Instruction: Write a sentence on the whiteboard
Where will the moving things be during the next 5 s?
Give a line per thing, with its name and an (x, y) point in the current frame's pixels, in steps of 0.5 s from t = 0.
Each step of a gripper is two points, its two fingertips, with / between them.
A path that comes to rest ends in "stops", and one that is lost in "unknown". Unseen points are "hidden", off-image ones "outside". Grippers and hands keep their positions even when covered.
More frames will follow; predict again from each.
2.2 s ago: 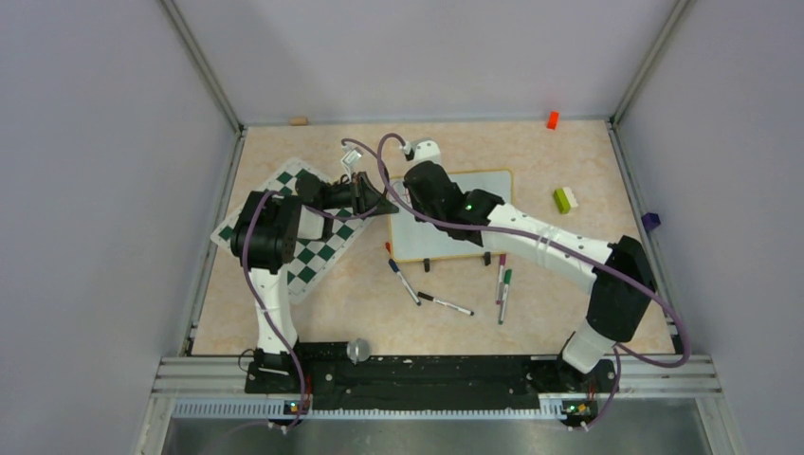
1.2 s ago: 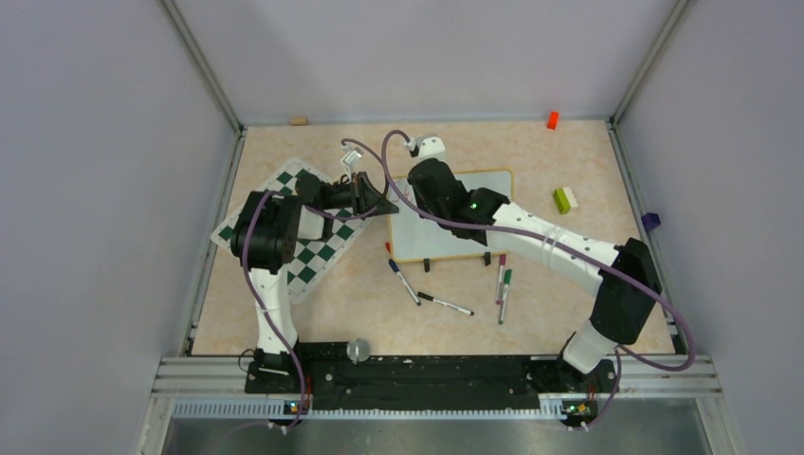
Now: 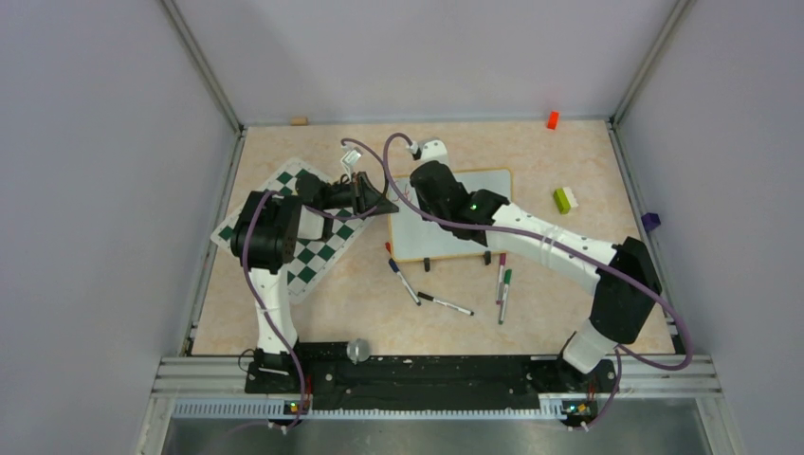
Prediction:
red marker: hidden hidden (423, 186) (423, 187) (424, 190) (428, 190) (431, 188) (433, 191) (435, 194) (437, 198) (435, 186)
robot's right gripper: (428, 199)/(430, 198) (430, 196)/(433, 195) (428, 193)/(431, 193) (425, 196)/(427, 195) (427, 201)/(429, 200) (430, 200)/(433, 199) (434, 195)/(436, 194) (434, 193)/(437, 192) (438, 204)/(440, 203) (439, 211)/(442, 210) (435, 195)/(438, 194)

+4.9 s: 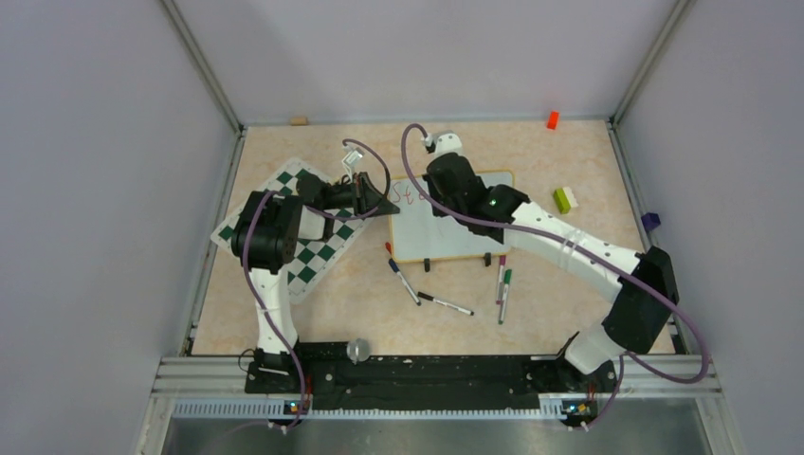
red marker: (436, 186) (431, 186) (431, 186) (432, 186) (435, 189) (446, 189) (454, 188) (459, 192) (460, 201) (456, 206) (453, 211)
robot's right gripper: (435, 195)/(438, 195) (434, 196)/(437, 195) (435, 194)/(438, 194) (438, 194)/(441, 193) (438, 196)/(441, 196) (437, 198)/(440, 197) (456, 192)/(459, 191) (458, 198)/(461, 197) (457, 209)/(460, 208) (451, 216)/(453, 215) (447, 218)/(450, 217)

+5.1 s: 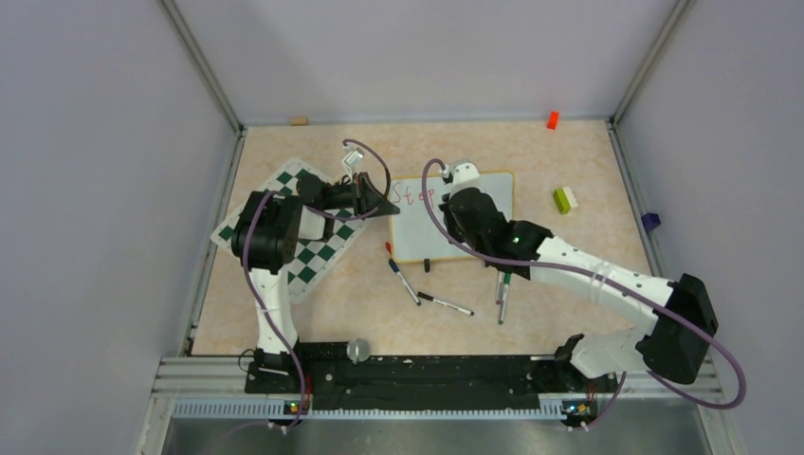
red marker: (452, 211) (455, 217) (444, 220) (435, 217) (427, 214) (425, 214) (425, 215) (425, 212) (424, 209) (423, 213) (426, 219)
robot's right gripper: (447, 218)/(449, 217) (448, 222)/(451, 221) (437, 229)/(439, 227) (431, 220)/(434, 218) (426, 222)/(429, 221) (424, 222)/(426, 221) (429, 222)/(432, 221) (429, 219)/(431, 218) (425, 214)/(427, 213) (425, 216)/(428, 215) (431, 229)/(433, 228)

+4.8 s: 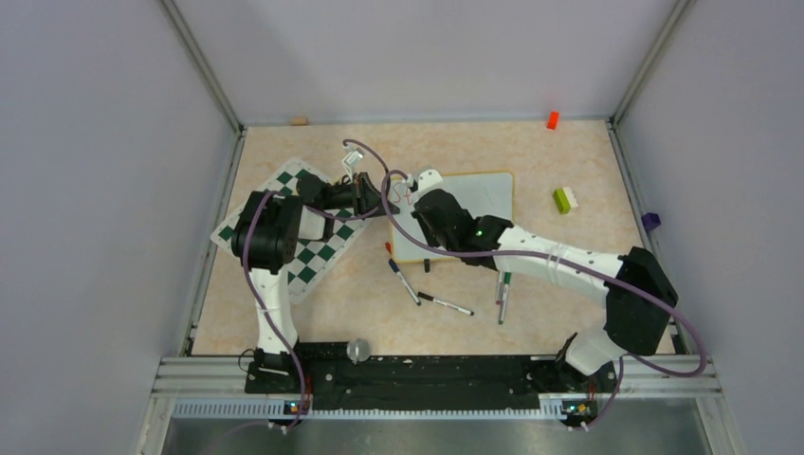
red marker: (425, 217) (428, 222) (431, 219) (433, 217) (433, 217) (435, 217) (436, 212) (433, 210) (435, 214) (442, 215) (451, 216)
robot's right gripper: (428, 225)/(431, 224) (433, 229)/(436, 228) (435, 224)/(437, 223) (437, 222)/(439, 221) (437, 223)/(439, 222) (440, 223)/(443, 222) (441, 217)/(443, 216) (437, 217)/(439, 216) (437, 222)/(440, 221) (442, 222)/(444, 221) (454, 218)/(457, 217)

